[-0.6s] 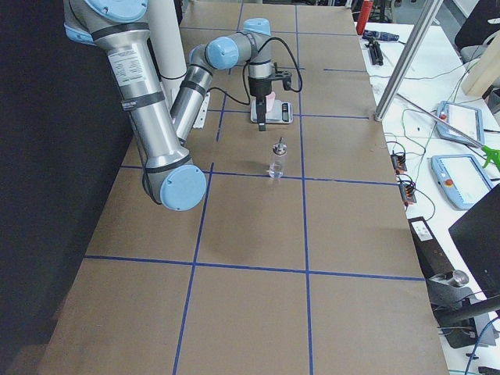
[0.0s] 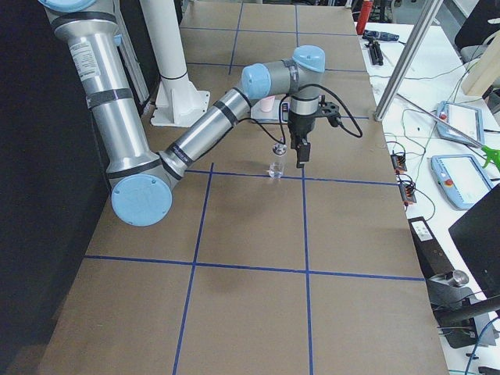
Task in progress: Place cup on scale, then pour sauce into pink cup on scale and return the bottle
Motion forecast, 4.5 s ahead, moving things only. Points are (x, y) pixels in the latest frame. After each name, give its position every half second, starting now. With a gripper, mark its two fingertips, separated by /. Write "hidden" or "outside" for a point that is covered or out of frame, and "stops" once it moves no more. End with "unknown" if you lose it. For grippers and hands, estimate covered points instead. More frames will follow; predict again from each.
robot's right gripper: (293, 150)/(299, 167) (298, 196)/(305, 220) (284, 224)/(288, 249) (275, 236)/(277, 263) (271, 242)/(273, 270) (268, 248)/(268, 277) stops

